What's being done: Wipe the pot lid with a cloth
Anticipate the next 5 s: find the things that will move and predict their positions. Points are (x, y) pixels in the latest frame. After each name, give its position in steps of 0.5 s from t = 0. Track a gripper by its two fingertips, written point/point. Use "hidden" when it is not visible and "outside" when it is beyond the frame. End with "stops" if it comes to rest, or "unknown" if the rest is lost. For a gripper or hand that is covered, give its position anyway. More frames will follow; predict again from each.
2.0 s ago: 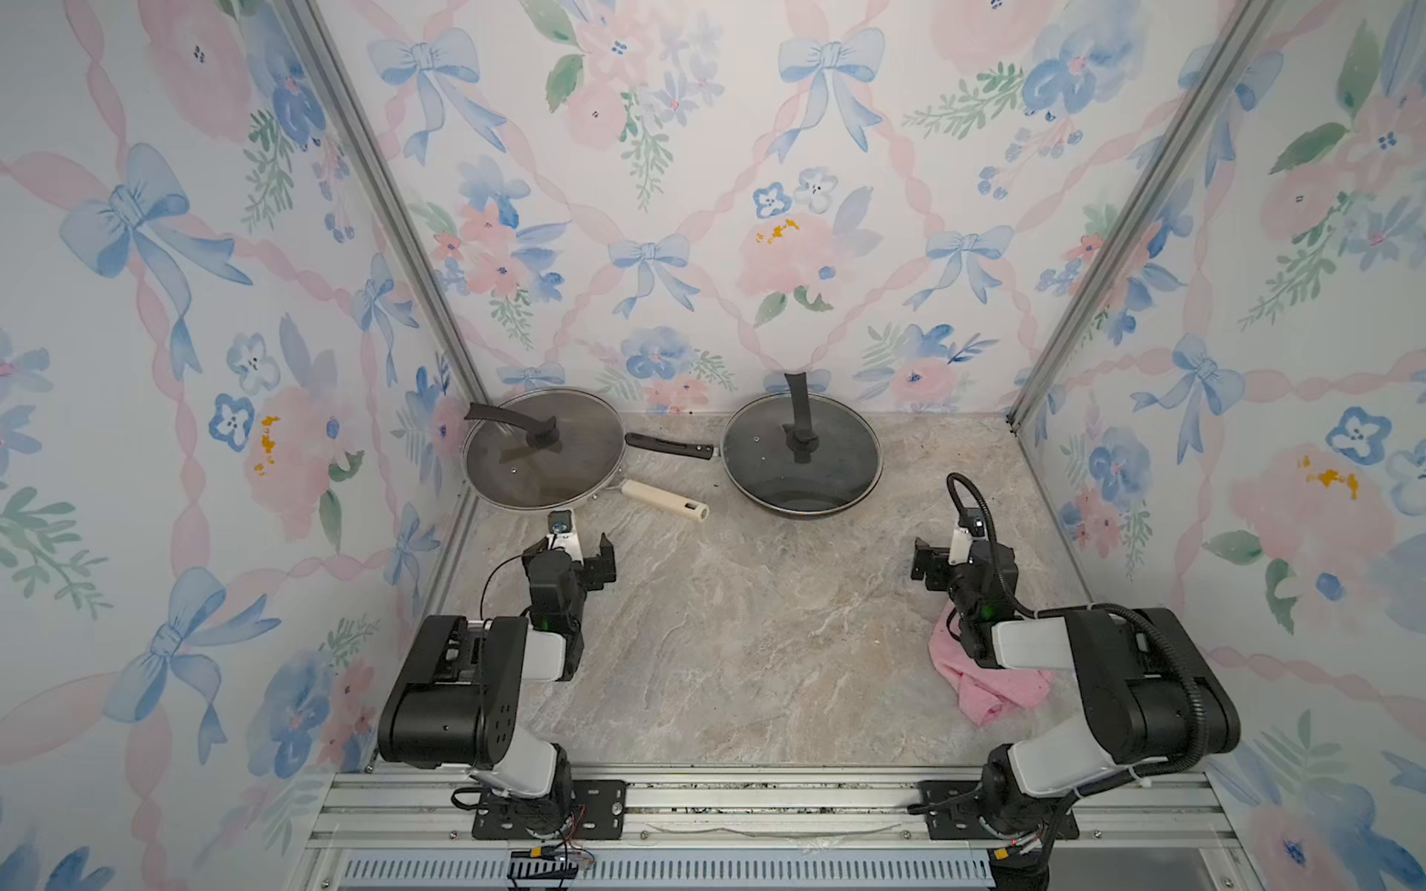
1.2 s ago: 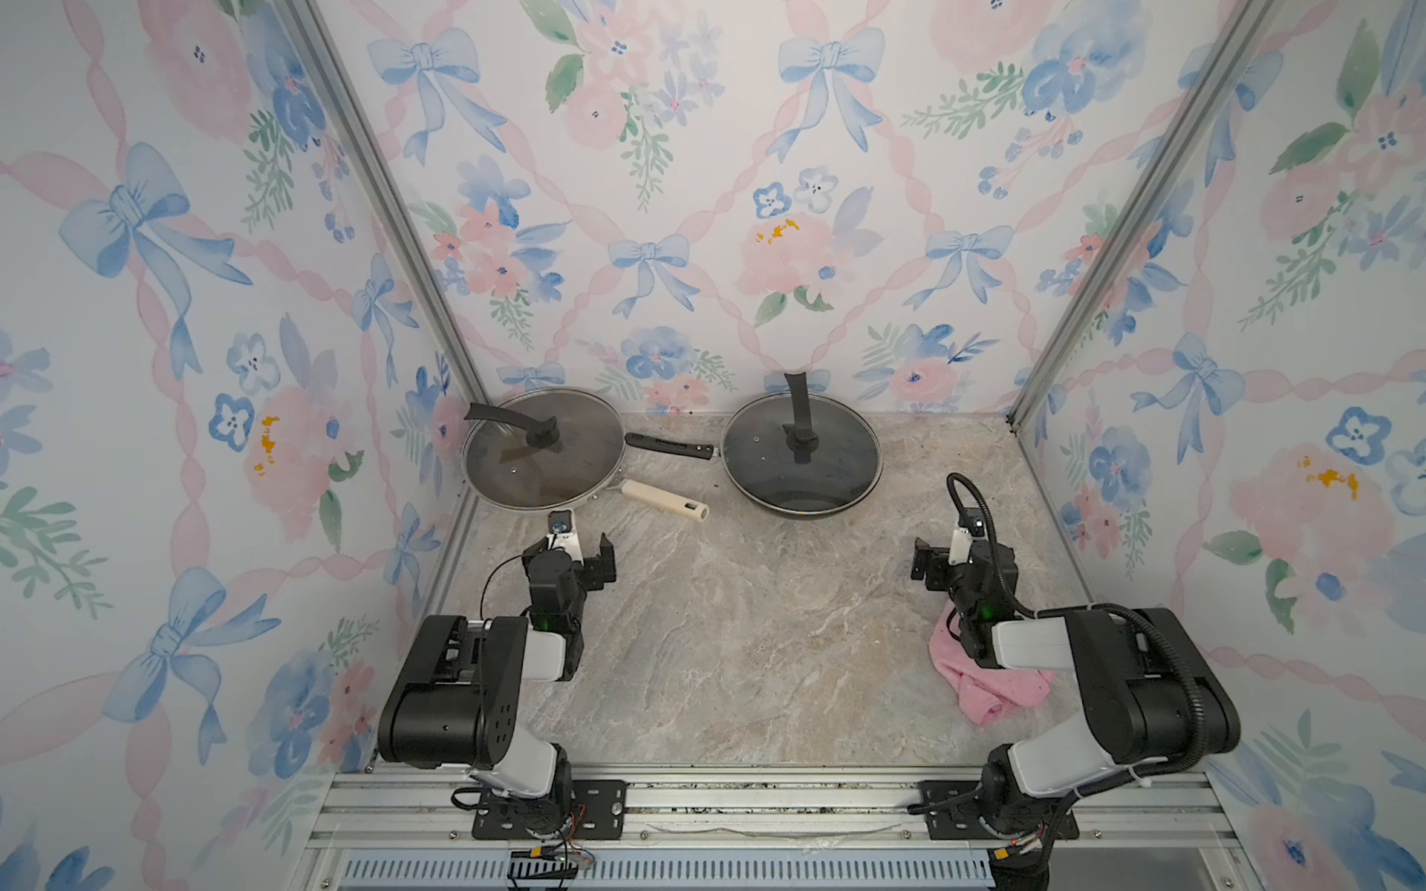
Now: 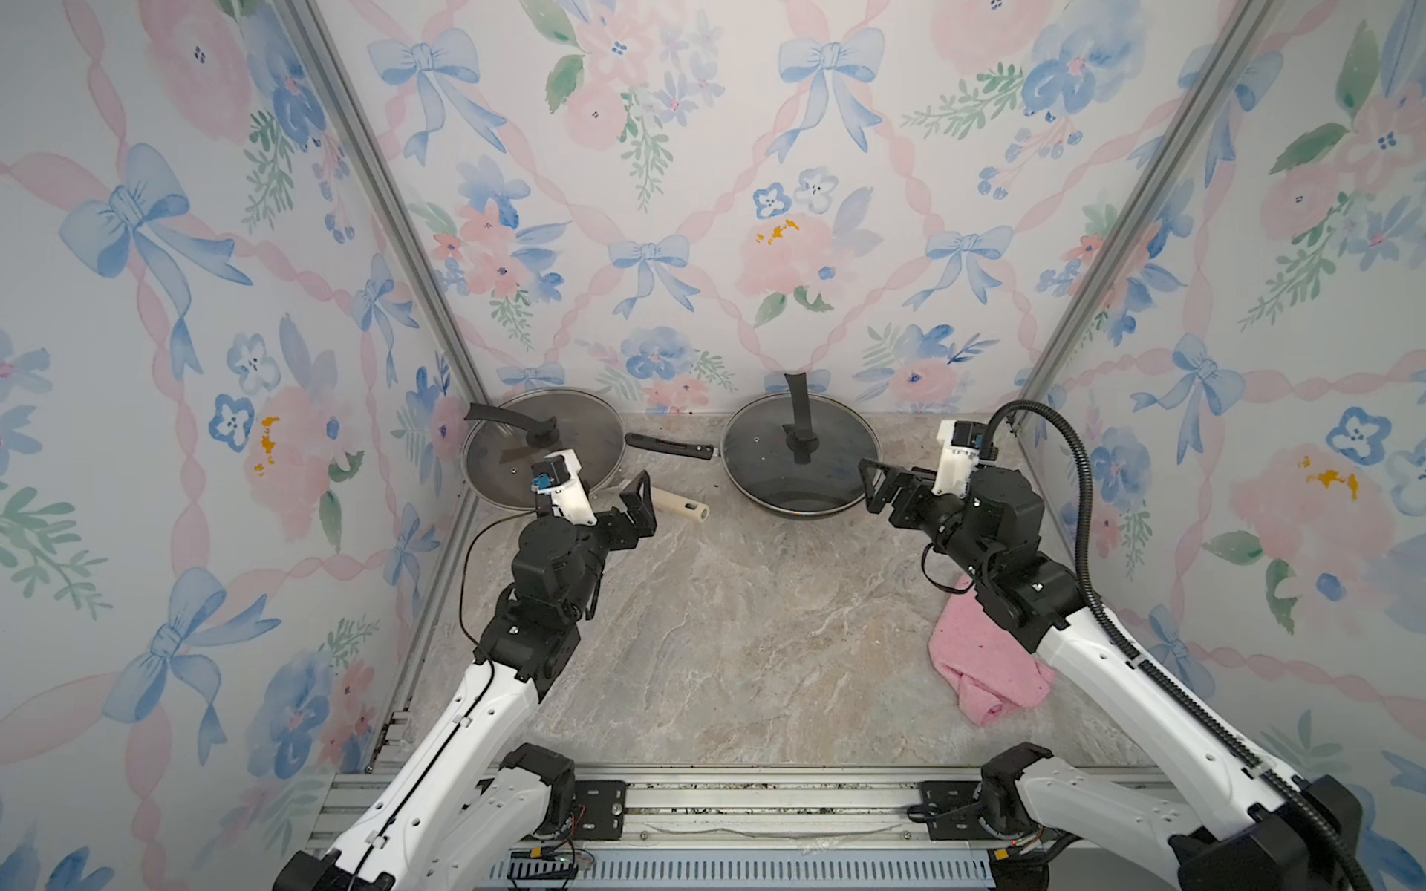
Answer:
glass pot lid: (802, 454) (802, 454) (802, 454) (802, 454) (799, 452) (798, 450) (810, 431) (864, 415) (968, 483) (1072, 552) (1084, 584)
robot's left gripper: (590, 485)/(646, 476) (666, 471)/(715, 456) (661, 447)/(720, 445) (654, 445)/(715, 445) (644, 444)/(705, 437) (630, 442)/(693, 432) (629, 444)/(692, 436) (684, 461)/(741, 470) (822, 540)/(867, 576) (957, 617)/(996, 667) (956, 635)/(976, 657)
robot's right gripper: (864, 463)/(911, 472) (786, 467)/(826, 484) (780, 401)/(835, 396) (782, 405)/(825, 397) (786, 406)/(813, 403) (784, 413)/(802, 410) (795, 412)/(812, 410) (924, 322)/(940, 333) (1079, 406)/(1092, 426) (1107, 474)/(1123, 492) (1118, 497)/(1138, 513)

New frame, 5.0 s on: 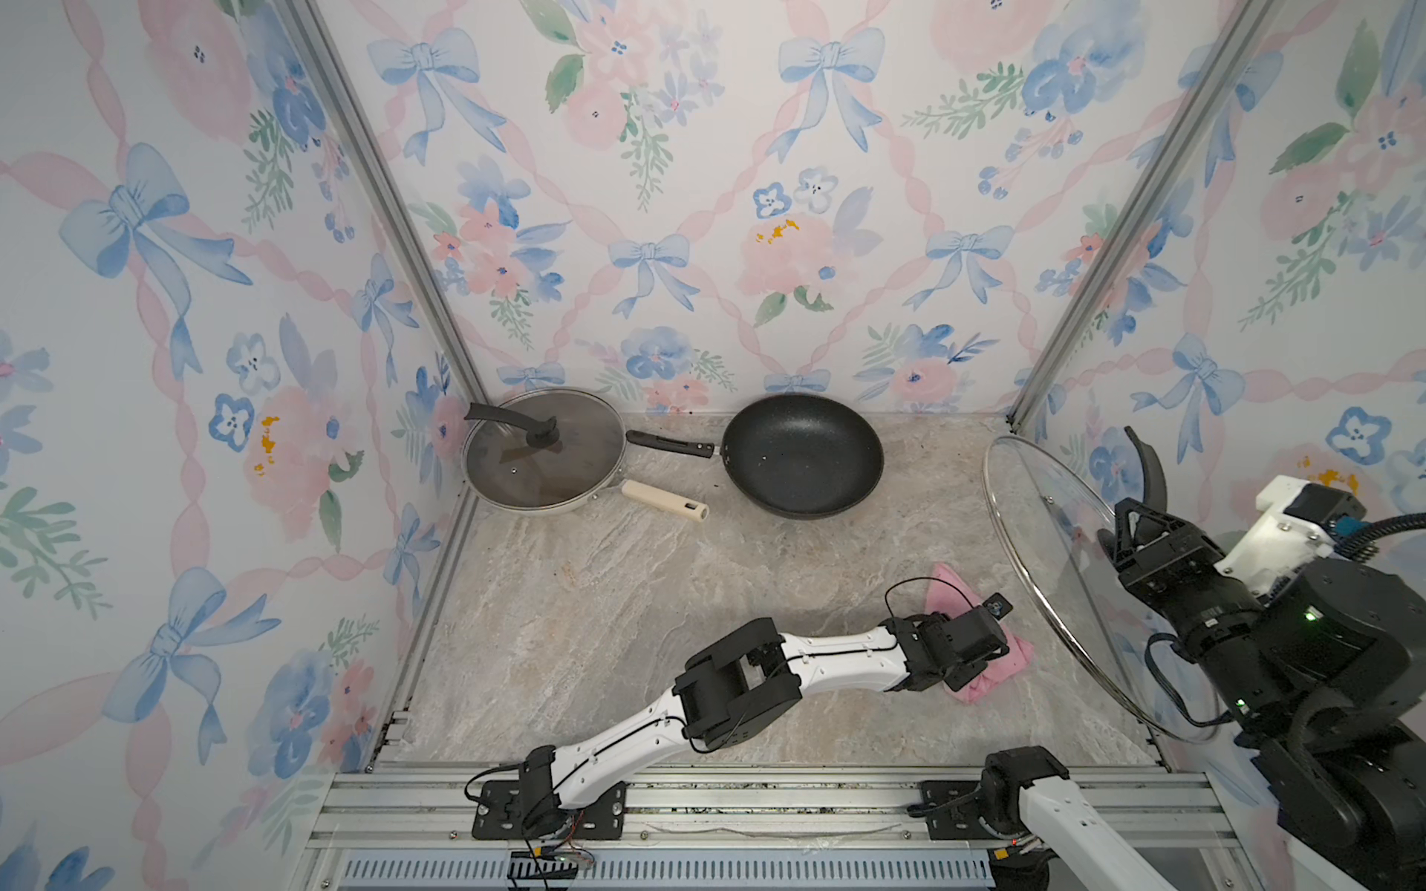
glass pot lid: (1085, 586) (1061, 572) (1023, 533) (1014, 524) (989, 507) (882, 437) (801, 403) (815, 392) (826, 375) stops
pink cloth: (974, 637) (804, 595) (806, 603) (805, 602) (806, 587) (766, 424) (819, 432) (825, 389) (811, 415) (859, 382) (778, 386)
robot's left gripper: (952, 632)/(972, 653) (795, 596)/(824, 614) (785, 562)/(837, 588) (783, 587)/(828, 612) (805, 577)/(812, 581) (750, 422)/(755, 424) (808, 430)/(811, 433) (803, 325)/(807, 327) (828, 430)/(831, 432) (873, 356)/(877, 359) (807, 374)/(812, 376)
robot's right gripper: (1119, 498)/(1139, 513) (1083, 492)/(1104, 506) (1042, 462)/(1061, 477) (1035, 457)/(1053, 472) (1008, 448)/(1024, 462) (886, 404)/(887, 421) (791, 381)/(786, 398) (801, 365)/(794, 382) (828, 327)/(818, 344) (807, 331)/(797, 348) (814, 329)/(804, 346)

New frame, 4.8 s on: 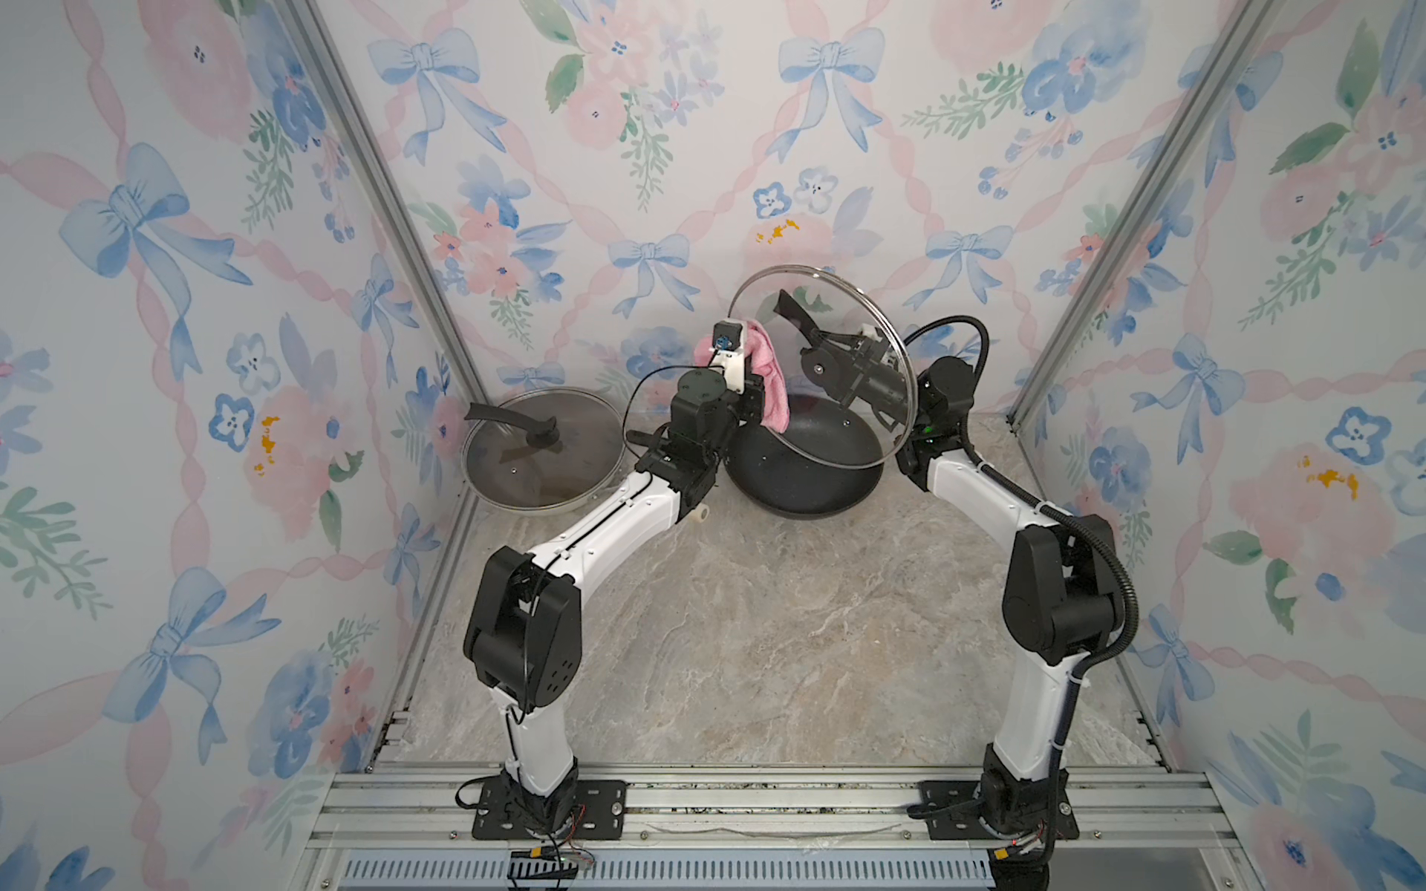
glass pot lid: (822, 368) (828, 355) (832, 343) (819, 355) (816, 363) (807, 365) (808, 362) (800, 374) (801, 369) (794, 365) (792, 362)
pink cloth: (749, 374) (838, 411) (850, 428) (788, 417) (818, 423) (831, 370) (850, 387) (820, 334) (713, 351) (734, 361) (818, 393)
robot's left gripper: (750, 356)/(755, 357) (899, 400)/(903, 403) (813, 398)/(817, 399) (822, 411)/(826, 413) (815, 400)/(819, 403) (822, 341)/(826, 343) (796, 368)/(800, 370) (812, 308)/(817, 311) (744, 338)/(748, 339) (832, 339)/(836, 342) (759, 367)/(763, 369)
robot's right gripper: (812, 331)/(802, 348) (818, 319)/(807, 335) (820, 309)/(809, 326) (818, 309)/(807, 325) (807, 326)/(798, 343) (795, 331)/(787, 348) (795, 328)/(787, 345) (788, 339)/(780, 356) (793, 329)/(784, 345) (781, 325)/(772, 341) (781, 324)/(772, 341)

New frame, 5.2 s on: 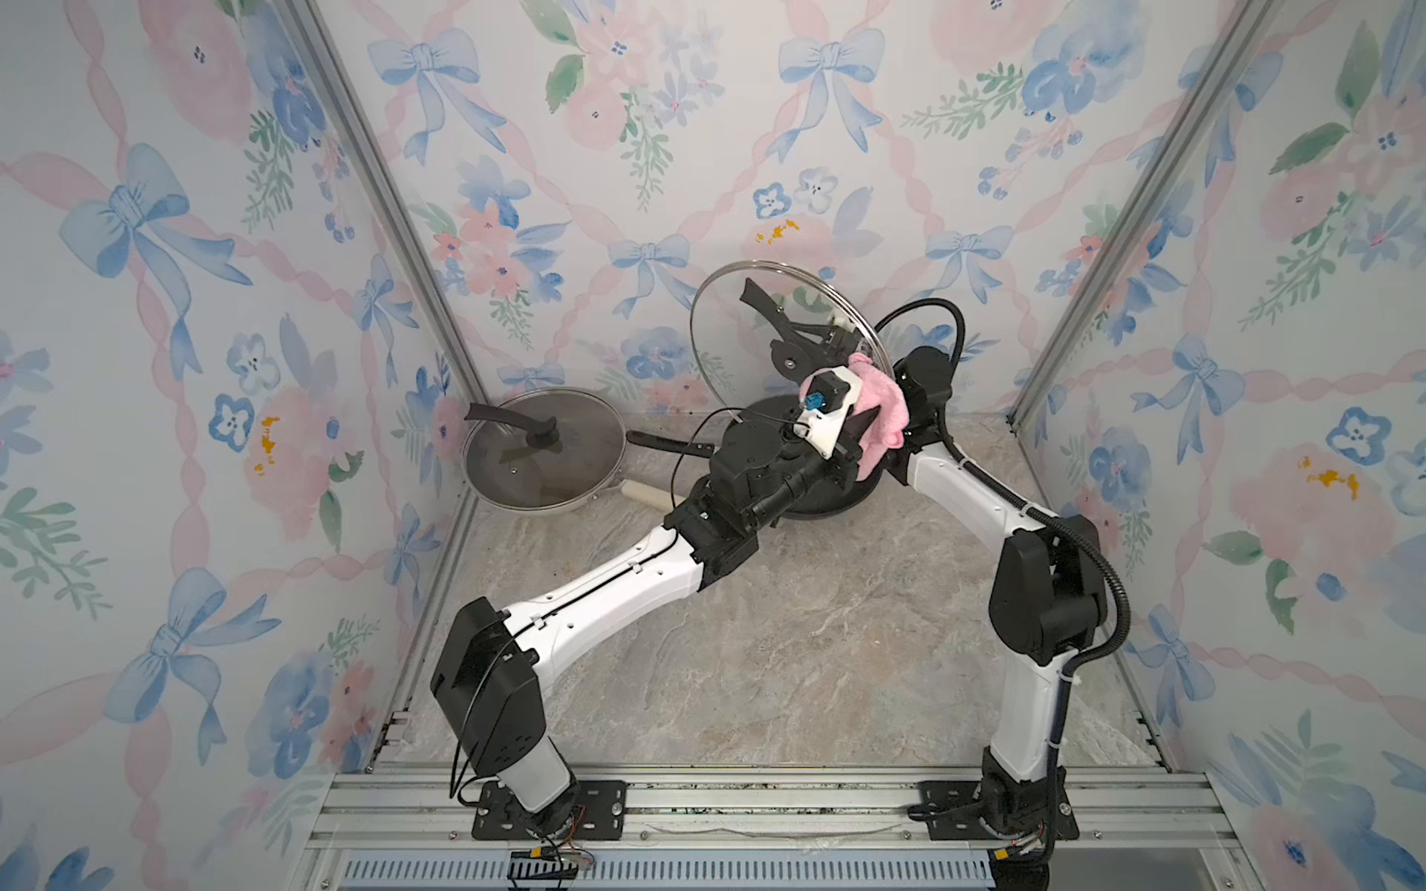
glass pot lid: (793, 361) (793, 359) (795, 350) (798, 362) (805, 400) (800, 405) (801, 441) (802, 436) (815, 436) (812, 451) (821, 429)
pink cloth: (869, 412) (746, 412) (810, 431) (740, 414) (669, 398) (727, 447) (726, 408) (735, 448) (756, 437) (745, 430) (782, 479)
robot's left gripper: (869, 403)/(873, 406) (734, 394)/(738, 395) (854, 437)/(858, 440) (712, 393)/(716, 394) (638, 389)/(643, 390) (758, 449)/(763, 450) (714, 379)/(717, 379) (744, 448)/(748, 448) (772, 396)/(776, 396) (740, 424)/(744, 424) (789, 469)/(793, 470)
robot's right gripper: (781, 323)/(772, 340) (782, 321)/(773, 338) (783, 310)/(773, 327) (788, 318)/(779, 335) (805, 350)/(814, 358) (766, 355)/(785, 349) (760, 415)/(777, 401) (756, 395)/(773, 385) (780, 399)/(798, 387) (778, 409)/(796, 399) (802, 377)/(821, 374)

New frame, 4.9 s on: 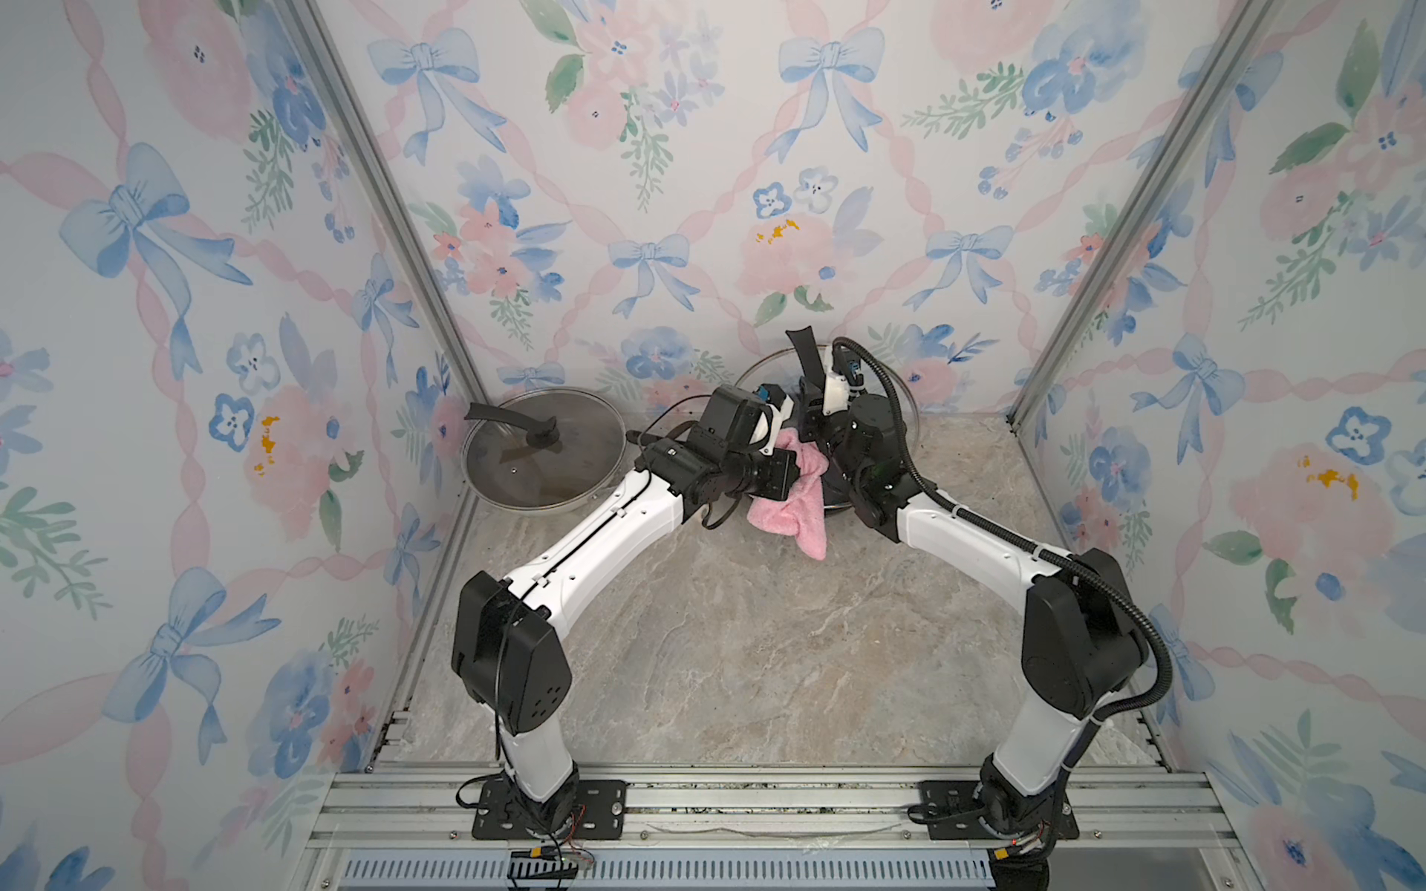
glass pot lid: (818, 428) (840, 434) (805, 462) (753, 512) (769, 510) (816, 450) (804, 444) (815, 421) (834, 400) (817, 434) (800, 490)
pink cloth: (791, 490) (724, 408) (677, 378) (766, 368) (691, 430) (657, 408) (739, 413) (781, 437) (785, 456) (766, 424) (822, 363)
robot's left gripper: (792, 474)/(796, 474) (726, 403)/(730, 403) (652, 356)/(657, 356) (764, 363)/(768, 364) (697, 433)/(700, 433) (658, 401)/(662, 401) (749, 417)/(753, 417) (780, 435)/(784, 436) (794, 478)/(797, 479) (673, 361)/(678, 362) (815, 358)/(818, 360)
robot's right gripper: (801, 378)/(820, 375) (821, 387)/(840, 378) (757, 427)/(771, 412) (700, 496)/(706, 473) (715, 496)/(722, 474) (786, 404)/(806, 393) (804, 387)/(822, 394) (824, 378)/(841, 386) (866, 345)/(882, 355) (778, 412)/(792, 399) (756, 477)/(760, 455)

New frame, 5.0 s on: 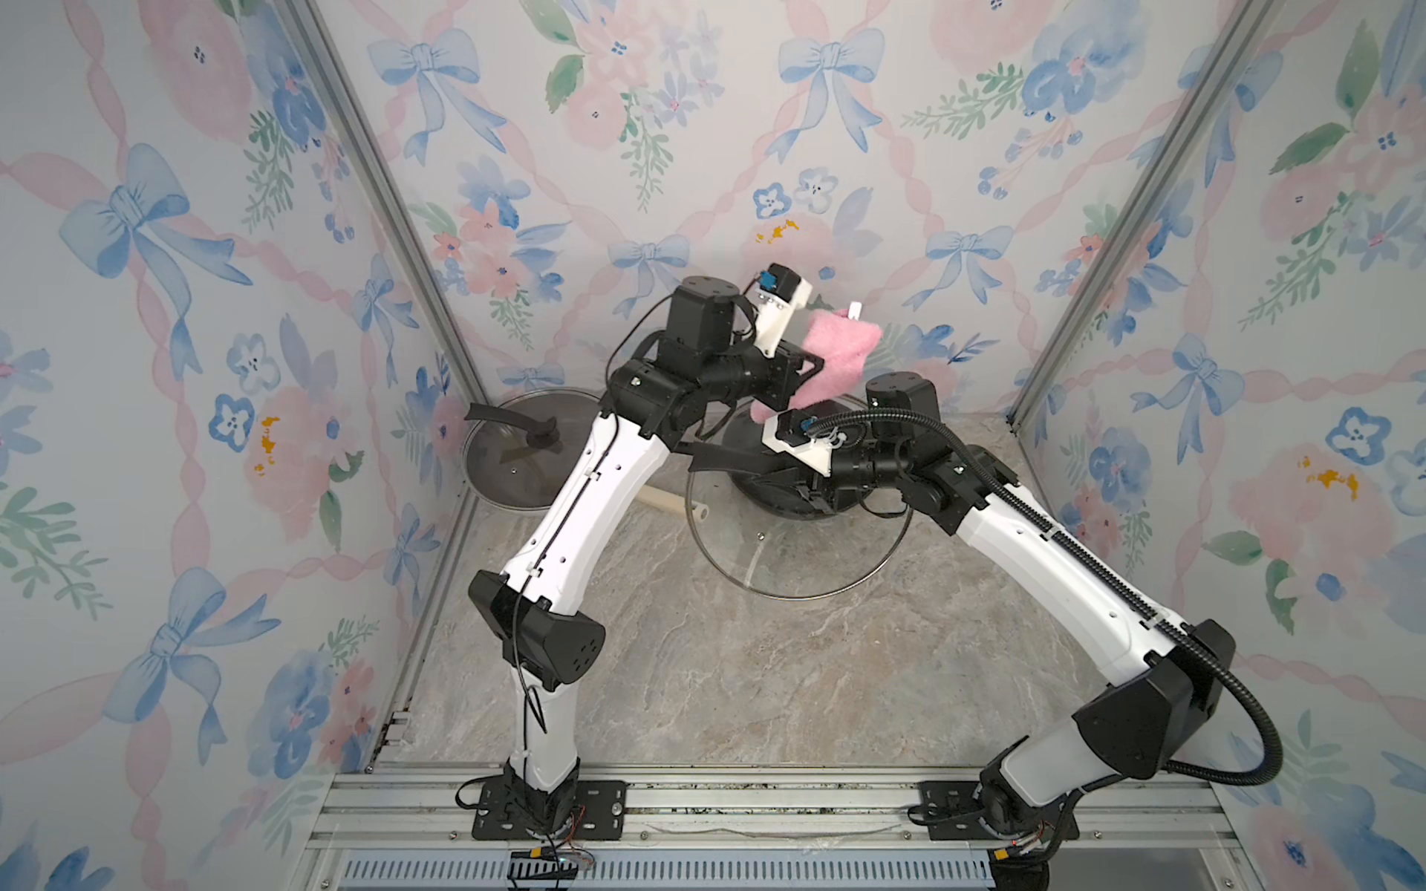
glass pot lid: (800, 490) (806, 495) (817, 471) (808, 444) (814, 423) (806, 414) (802, 405) (799, 425) (799, 441) (802, 449) (802, 452)
pink cloth: (822, 363) (777, 418) (688, 434) (744, 433) (774, 427) (777, 449) (723, 468) (682, 479) stops
robot's left gripper: (815, 358)/(819, 360) (769, 426)/(772, 427) (679, 418)/(683, 418) (746, 422)/(750, 423) (763, 426)/(767, 427) (802, 460)/(806, 461) (711, 473)/(715, 473) (678, 475)/(682, 475) (665, 469)/(670, 469) (672, 462)/(677, 461) (674, 460)/(678, 460)
robot's right gripper: (756, 477)/(760, 455) (759, 485)/(762, 462) (784, 436)/(797, 416) (771, 400)/(789, 389) (837, 369)/(857, 370) (820, 364)/(837, 371) (803, 350)/(822, 353) (789, 381)/(806, 381) (789, 400)/(806, 399) (795, 407)/(811, 406) (794, 410)/(811, 409)

